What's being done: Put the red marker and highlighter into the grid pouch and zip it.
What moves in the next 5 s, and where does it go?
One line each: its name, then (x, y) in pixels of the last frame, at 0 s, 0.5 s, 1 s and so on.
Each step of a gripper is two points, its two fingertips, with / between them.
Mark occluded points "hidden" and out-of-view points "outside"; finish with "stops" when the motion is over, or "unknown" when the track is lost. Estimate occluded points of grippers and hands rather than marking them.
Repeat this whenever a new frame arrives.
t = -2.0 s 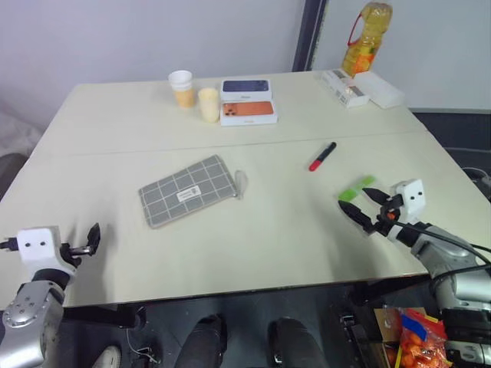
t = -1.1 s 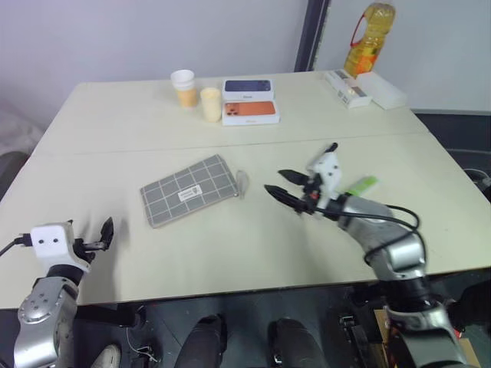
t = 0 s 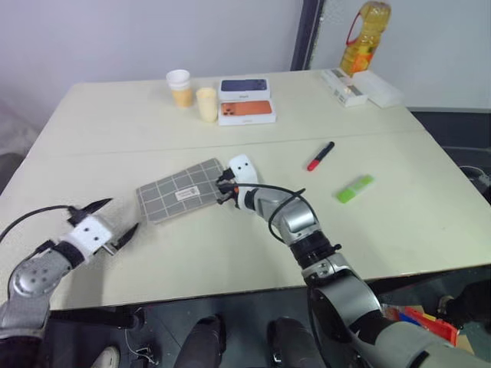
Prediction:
gray grid zipper pouch: (182, 191) (187, 187) (193, 184) (199, 179) (208, 179) (213, 179) (223, 179) (218, 170) (220, 172) (219, 171) (219, 167)
red and black marker: (322, 156) (322, 156) (322, 156) (322, 156) (322, 156) (322, 156) (322, 156) (322, 156) (322, 156) (316, 148) (292, 145)
left gripper: (113, 199)/(140, 222) (136, 197)/(154, 214) (159, 196)/(169, 206) (180, 193)/(183, 199) (189, 195)/(192, 200) (195, 196)/(197, 202) (208, 192)/(209, 200) (200, 186)/(204, 191) (204, 186)/(207, 192) (203, 185)/(206, 191) (197, 183)/(203, 188)
right gripper: (215, 186)/(217, 181) (222, 183)/(232, 173) (230, 180)/(247, 165) (241, 180)/(262, 161) (247, 176)/(257, 168) (249, 179)/(253, 175) (209, 207)/(213, 204) (246, 189)/(263, 172) (291, 169)/(311, 162) (311, 156)/(322, 154) (296, 155)/(303, 150)

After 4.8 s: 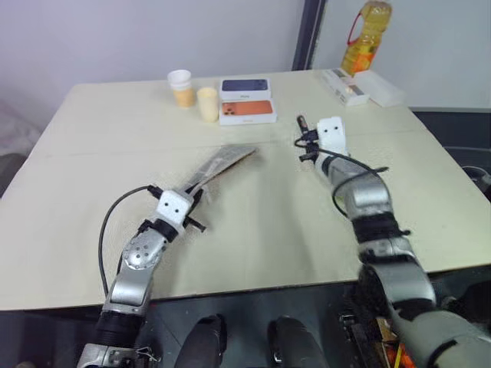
gray grid zipper pouch: (217, 168) (222, 166) (222, 165) (222, 166) (234, 181) (246, 189) (243, 177) (244, 174) (242, 174) (239, 171) (238, 169)
red and black marker: (308, 135) (269, 159) (267, 167) (265, 170) (278, 181) (261, 189) hidden hidden hidden hidden (247, 166)
green highlighter: (357, 189) (357, 189) hidden hidden hidden hidden (357, 189) (357, 189) (353, 180) (316, 173) (285, 168)
left gripper: (198, 183)/(203, 189) (196, 182)/(203, 188) (196, 182)/(202, 187) (197, 183)/(203, 189) (210, 193)/(213, 200) (225, 197)/(228, 203) (221, 187)/(225, 192) (226, 186)/(229, 192) (225, 188)/(228, 193) (217, 182)/(221, 187) (211, 179)/(217, 183)
right gripper: (309, 146)/(316, 144) (276, 168)/(282, 159) (274, 175)/(280, 166) (274, 179)/(279, 169) (281, 182)/(282, 176) (268, 196)/(269, 184) (305, 163)/(332, 140) (348, 190)/(364, 192) (348, 185)/(357, 186) (318, 181)/(326, 174) (293, 178)/(300, 166)

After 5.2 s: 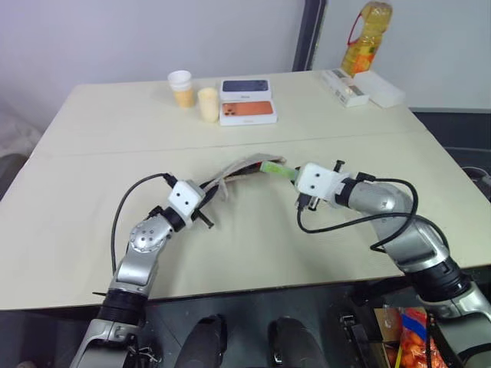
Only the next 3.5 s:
gray grid zipper pouch: (240, 170) (249, 182) (254, 176) (262, 157) (269, 141) (259, 156) (250, 171) (243, 181)
red and black marker: (249, 168) hidden (267, 170) (274, 148) (280, 131) hidden hidden hidden
green highlighter: (281, 170) (271, 185) (270, 186) hidden hidden hidden hidden hidden
left gripper: (214, 180)/(219, 185) (228, 190)/(231, 196) (232, 184)/(236, 190) (238, 168)/(242, 172) (242, 155)/(247, 158) (223, 164)/(235, 173) (203, 173)/(222, 188) (187, 182)/(212, 201)
right gripper: (291, 180)/(296, 168) (277, 193)/(281, 179) (265, 195)/(276, 178) (256, 183)/(272, 167) (254, 169)/(265, 161) (272, 177)/(287, 165) (291, 185)/(310, 169) (301, 196)/(324, 176)

